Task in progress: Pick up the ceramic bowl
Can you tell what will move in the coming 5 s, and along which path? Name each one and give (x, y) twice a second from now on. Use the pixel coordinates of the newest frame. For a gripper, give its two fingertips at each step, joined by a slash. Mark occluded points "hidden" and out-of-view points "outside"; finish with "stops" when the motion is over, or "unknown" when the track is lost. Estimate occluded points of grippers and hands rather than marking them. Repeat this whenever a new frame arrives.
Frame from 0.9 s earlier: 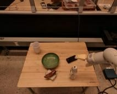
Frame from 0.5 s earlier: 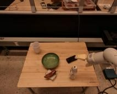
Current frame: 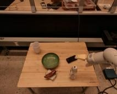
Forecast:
green ceramic bowl: (51, 61) (51, 61) (51, 61) (51, 61) (51, 61) (51, 61) (51, 61) (51, 61) (51, 61) (54, 59) (55, 59)
robot's right gripper: (85, 64)/(75, 58) (85, 64)/(75, 58) (85, 64)/(75, 58) (77, 60)/(68, 56) (67, 52)/(58, 50) (65, 50)/(57, 49) (63, 52)/(55, 52) (60, 54)/(54, 55) (58, 56)/(55, 56) (59, 55)/(53, 56) (60, 53)/(55, 53)

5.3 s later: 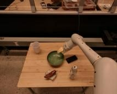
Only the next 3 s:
green ceramic bowl: (56, 59) (57, 58) (57, 58) (55, 59) (54, 59) (54, 61) (55, 53)
robot's right gripper: (62, 53)/(57, 53) (67, 51)/(61, 51) (67, 54)/(62, 54) (66, 56)/(61, 56) (63, 58)/(59, 58) (61, 59)/(61, 59) (62, 53)/(61, 53)

